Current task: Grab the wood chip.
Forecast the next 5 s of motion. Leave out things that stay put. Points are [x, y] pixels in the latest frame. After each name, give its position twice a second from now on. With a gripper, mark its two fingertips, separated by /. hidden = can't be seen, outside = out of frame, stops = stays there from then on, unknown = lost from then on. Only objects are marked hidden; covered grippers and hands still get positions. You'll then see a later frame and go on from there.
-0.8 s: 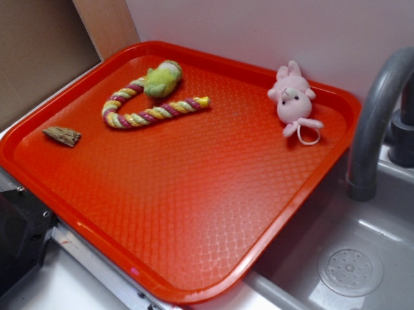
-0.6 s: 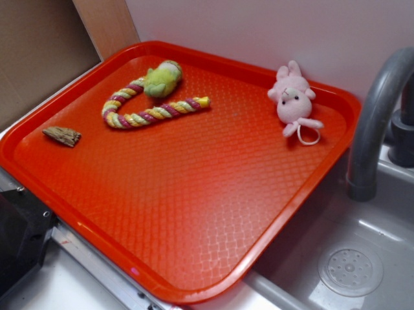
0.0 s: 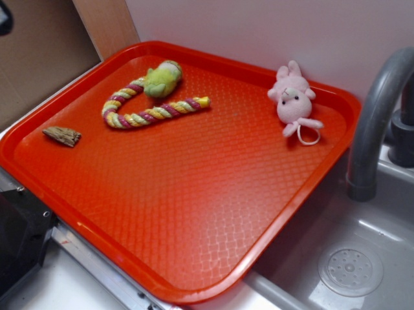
brown wood chip: [63, 136] [63, 136] [63, 136] [63, 136] [63, 136] [63, 136] [64, 135] [69, 135] [69, 141] [60, 88] [54, 57]
robot's right gripper: outside/[12, 11] outside/[47, 23] [28, 85]/[68, 56] [34, 117]/[66, 90] [43, 131]/[76, 103] [58, 136]/[92, 110] [68, 134]/[95, 114] [72, 135]/[93, 120] [71, 131]/[92, 117] [66, 81]/[86, 69] [77, 24]/[94, 12]

